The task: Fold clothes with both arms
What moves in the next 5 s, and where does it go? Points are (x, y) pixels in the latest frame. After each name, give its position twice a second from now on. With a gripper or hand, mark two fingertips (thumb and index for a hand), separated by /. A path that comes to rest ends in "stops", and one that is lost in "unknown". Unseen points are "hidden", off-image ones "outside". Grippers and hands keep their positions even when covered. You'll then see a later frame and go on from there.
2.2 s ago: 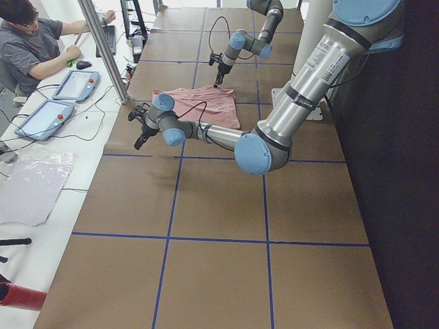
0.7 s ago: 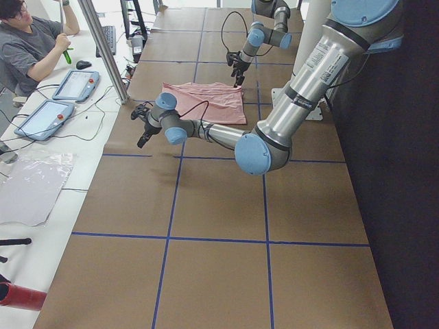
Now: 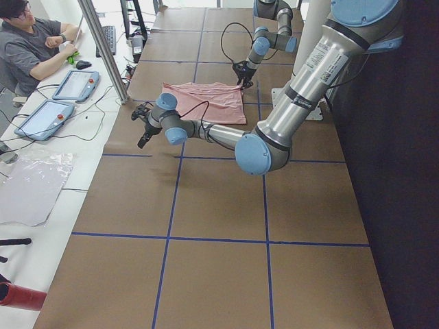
human hand on the left: (72, 45)/(76, 49) (74, 46)/(78, 49) (76, 47)/(81, 50) (72, 41)/(77, 44) (64, 30)/(70, 33) (59, 24)/(65, 27) (57, 22)/(63, 24) (54, 19)/(61, 22) stops
human hand on the right: (52, 39)/(47, 43) (55, 42)/(50, 46) (59, 46)/(53, 49) (59, 43)/(54, 46) (58, 36)/(53, 38) (56, 33)/(52, 35) (56, 33)/(52, 35) (55, 33)/(51, 35) (54, 29)/(49, 31) (51, 21)/(46, 21) (46, 22)/(41, 22)
robot's left gripper: (141, 147)/(150, 136) (141, 148)/(151, 136) (143, 145)/(152, 134) (181, 126)/(184, 111) (224, 122)/(223, 107) (244, 125)/(242, 114) (247, 125)/(245, 116) (246, 125)/(245, 117) (246, 125)/(245, 117) (245, 123)/(245, 119) (245, 121)/(245, 121)
robot's right gripper: (242, 90)/(238, 85) (242, 90)/(238, 84) (237, 90)/(239, 83) (234, 89)/(238, 83) stops

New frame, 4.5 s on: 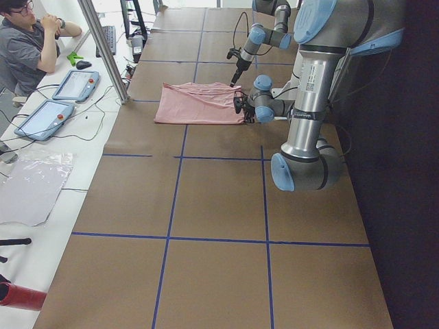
pink cloth garment: (202, 104) (202, 104) (202, 104) (202, 104) (202, 104) (202, 104) (202, 104) (203, 104) (210, 100) (220, 100) (227, 100)
human hand on the left: (52, 18)/(58, 20) (51, 20)/(58, 22) (48, 19)/(54, 20) (44, 16)/(48, 14) (41, 13)/(43, 9) stops
human hand on the right: (51, 20)/(46, 21) (46, 22)/(41, 22) (44, 21)/(40, 19) (44, 17)/(40, 14) (44, 14)/(41, 9) (44, 12)/(43, 6) (45, 11)/(46, 4) (46, 10)/(48, 3) stops
robot's left gripper: (245, 122)/(245, 120) (245, 121)/(245, 121) (245, 120)/(245, 120) (245, 120)/(245, 120) (245, 120)/(245, 119) (245, 120)/(245, 119) (245, 119)/(245, 119) (245, 116)/(245, 116) (254, 97)/(254, 97) (261, 85)/(261, 85) (242, 92)/(242, 92)
robot's right gripper: (232, 87)/(235, 81) (232, 88)/(236, 82) (233, 92)/(236, 86) (236, 94)/(239, 88) (237, 95)/(239, 89) (237, 94)/(239, 90) (237, 93)/(237, 92) (236, 90)/(236, 90) (243, 71)/(244, 70) (253, 59)/(254, 59) (241, 67)/(241, 66)

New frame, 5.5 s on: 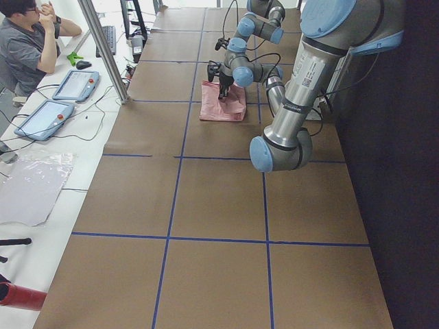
human hand on the left: (40, 14)/(43, 7) (40, 13)/(43, 7) (40, 13)/(43, 7) (40, 14)/(44, 11) (41, 20)/(47, 21) (45, 31)/(51, 33) (49, 41)/(55, 46) (56, 53)/(60, 58) (58, 59)/(62, 64) stops
human hand on the right: (47, 9)/(50, 2) (46, 9)/(50, 2) (46, 8)/(49, 2) (50, 8)/(51, 2) (55, 11)/(53, 8) (55, 19)/(53, 19) (54, 28)/(53, 31) (55, 44)/(57, 47) (54, 53)/(58, 56) stops
robot's left gripper: (221, 98)/(221, 98) (208, 107)/(208, 107) (204, 109)/(204, 109) (185, 116)/(187, 108) (181, 113)/(187, 101) (168, 122)/(180, 111) (161, 160)/(174, 145) (164, 206)/(174, 184) (186, 230)/(191, 205) stops
robot's right gripper: (223, 76)/(224, 75) (214, 80)/(215, 80) (210, 81)/(210, 80) (194, 82)/(197, 74) (192, 73)/(194, 64) (192, 43)/(191, 36) (206, 22)/(205, 15) (217, 9)/(218, 4) (224, 7)/(225, 1) stops

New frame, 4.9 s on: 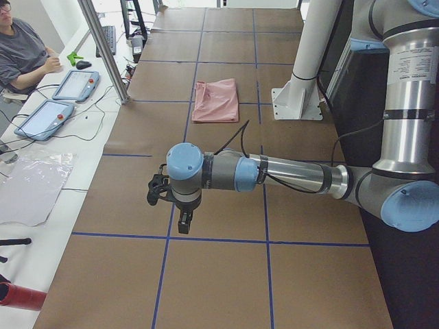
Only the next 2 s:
human hand on the left: (58, 59)/(61, 64) (62, 52)/(66, 57) (66, 49)/(71, 53) (71, 54)/(76, 55) (75, 58)/(82, 57)
robot's left gripper: (186, 228)/(192, 203) (193, 236)/(197, 210) stops

